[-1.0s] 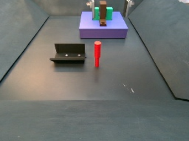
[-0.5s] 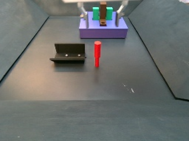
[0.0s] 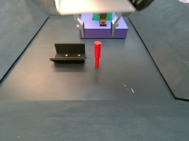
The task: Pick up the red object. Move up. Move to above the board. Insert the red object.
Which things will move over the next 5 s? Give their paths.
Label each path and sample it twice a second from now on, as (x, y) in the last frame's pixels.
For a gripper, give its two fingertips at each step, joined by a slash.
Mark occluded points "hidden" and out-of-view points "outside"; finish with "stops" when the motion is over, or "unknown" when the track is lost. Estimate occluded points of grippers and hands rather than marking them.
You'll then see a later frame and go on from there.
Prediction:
red peg: (97, 53) (97, 53) (99, 53) (99, 53) (99, 53) (98, 53) (98, 35) (100, 11) hidden hidden hidden
gripper: (84, 35)/(110, 34) (85, 47)/(109, 47) (90, 53)/(105, 52) (93, 53)/(103, 52) (92, 52)/(103, 52) (91, 52)/(101, 52) (90, 40)/(102, 40) outside outside outside outside

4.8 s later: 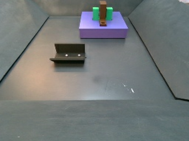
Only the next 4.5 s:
red peg: hidden hidden hidden hidden (103, 4) (104, 8) (104, 12) (104, 13) (104, 15) (103, 18)
gripper: outside outside outside outside (98, 3)/(106, 3) (99, 7)/(107, 7) (99, 10)/(107, 10) (99, 10)/(107, 10) (100, 13)/(107, 13) (99, 17)/(106, 17)

